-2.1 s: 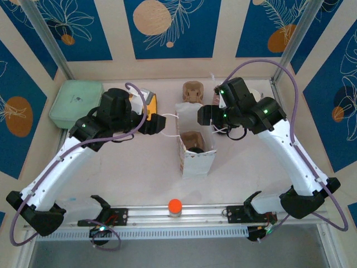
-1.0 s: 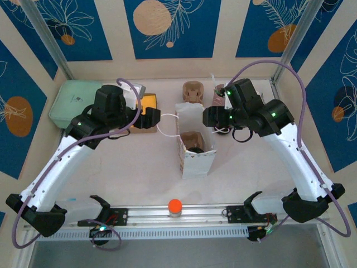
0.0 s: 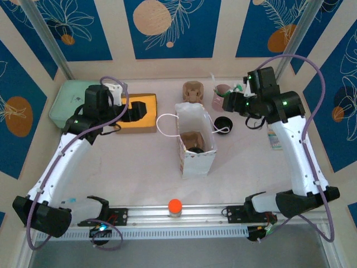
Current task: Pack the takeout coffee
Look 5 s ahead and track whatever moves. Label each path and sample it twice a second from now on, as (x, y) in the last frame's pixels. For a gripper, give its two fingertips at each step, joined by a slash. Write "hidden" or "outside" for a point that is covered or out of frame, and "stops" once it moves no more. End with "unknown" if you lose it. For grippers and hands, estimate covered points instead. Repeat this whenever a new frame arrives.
white wrapped straw: (229, 91) (229, 91) (229, 91) (229, 91) (229, 91) (229, 91) (230, 87) (230, 83) (234, 78) (236, 71) (222, 81)
robot's left gripper: (129, 107)/(144, 107) (131, 112)/(145, 110) (131, 114)/(145, 112) (131, 114)/(145, 113) (131, 114)/(145, 113) (131, 115)/(145, 113) (131, 115)/(145, 113) (129, 115)/(144, 113) (127, 114)/(142, 113) stops
robot's right gripper: (228, 104)/(245, 108) (246, 90)/(252, 94) (249, 76)/(254, 78) (239, 82)/(244, 84) (239, 85)/(242, 86) (239, 84)/(239, 84) (241, 78)/(242, 78) (240, 75)/(240, 75) (248, 68)/(249, 68) (246, 69)/(247, 69) (233, 78)/(233, 77)

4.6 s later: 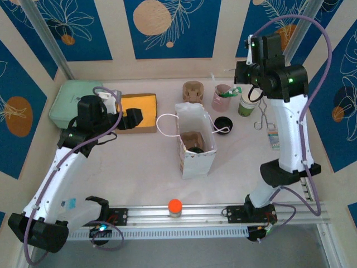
white wrapped straw: (237, 69) (219, 84) (207, 103) (198, 116) (191, 119) (192, 131) (196, 146) stops
robot's left gripper: (126, 113)/(141, 112) (126, 113)/(141, 112) (126, 115)/(141, 114) (126, 116)/(141, 114) (127, 117)/(141, 116) (126, 116)/(141, 116) (126, 118)/(141, 117) (127, 121)/(142, 120) (131, 121)/(146, 120) (135, 117)/(149, 116) (141, 109)/(153, 109)
robot's right gripper: (245, 70)/(245, 70) (230, 82)/(230, 81) (217, 106)/(218, 105) (209, 115)/(210, 115) (198, 117)/(198, 117) (191, 113)/(200, 109) (190, 110)/(207, 100) (206, 109)/(230, 102) (228, 118)/(250, 122) (232, 127)/(253, 133) (244, 127)/(264, 137)

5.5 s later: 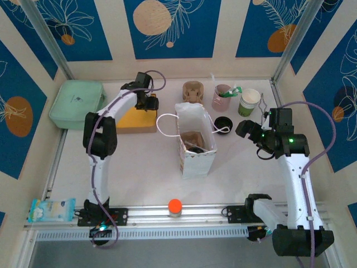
yellow napkin: (136, 113) (136, 113) (136, 113) (136, 113) (136, 113) (137, 112) (133, 111) (129, 111) stops
robot's left gripper: (146, 107)/(155, 107) (150, 109)/(158, 109) (151, 110)/(156, 111) (152, 110)/(156, 111) (154, 110)/(154, 110) (153, 105)/(153, 105) (146, 104)/(146, 104) (125, 102)/(125, 102) (112, 102)/(117, 100) (112, 104)/(121, 101) (118, 106)/(127, 104)
robot's right gripper: (242, 130)/(261, 141) (240, 131)/(259, 141) (240, 130)/(259, 140) (240, 130)/(258, 140) (240, 130)/(258, 140) (240, 130)/(257, 140) (240, 130)/(256, 139) (238, 130)/(254, 139) (237, 128)/(253, 137) (234, 128)/(251, 137) (233, 128)/(250, 136)

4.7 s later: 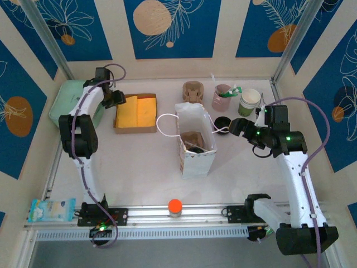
yellow napkin: (127, 112) (127, 112) (127, 112) (127, 110) (130, 102) (140, 88) (155, 73) (169, 58) (190, 65) (196, 74) (196, 83)
robot's left gripper: (115, 105)/(123, 102) (126, 108)/(136, 107) (130, 111)/(137, 111) (132, 107)/(132, 107) (129, 92)/(130, 92) (134, 80)/(135, 80) (144, 63)/(145, 63) (162, 57)/(162, 57) (181, 62)/(181, 62) (185, 76)/(185, 76) (186, 82)/(186, 82)

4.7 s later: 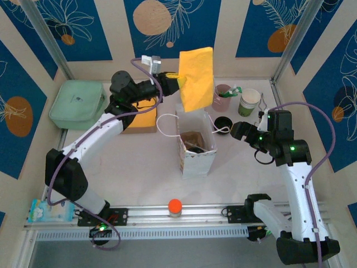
yellow napkin: (196, 79) (196, 86) (197, 92) (197, 97) (195, 100) (194, 104) (193, 107) (193, 111) (193, 117) (194, 129) (195, 136)
robot's left gripper: (185, 78)/(185, 78) (186, 85)/(186, 85) (186, 92)/(186, 92) (186, 96)/(186, 96) (186, 100)/(186, 100) (185, 103)/(185, 103) (183, 103)/(183, 104) (183, 102)/(183, 104) (182, 101)/(183, 104) (182, 100)/(184, 105) (180, 98)/(184, 106)

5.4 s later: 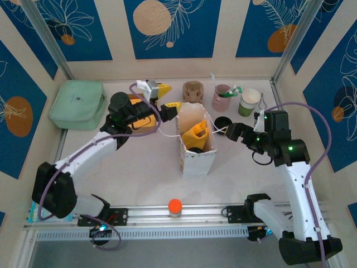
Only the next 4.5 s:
robot's left gripper: (171, 89)/(181, 103) (143, 94)/(162, 105) (123, 112)/(145, 118) (115, 124)/(137, 128) (109, 130)/(131, 133) (106, 134)/(129, 136) (104, 136)/(127, 138) (102, 138)/(125, 140) (100, 140)/(123, 142) (100, 142)/(123, 143)
robot's right gripper: (229, 132)/(248, 140) (233, 126)/(253, 132) (236, 127)/(257, 131) (241, 134)/(262, 138) (240, 137)/(262, 141) (241, 139)/(262, 143) (243, 143)/(265, 148) (244, 146)/(266, 150) (242, 147)/(265, 149) (238, 146)/(261, 147)

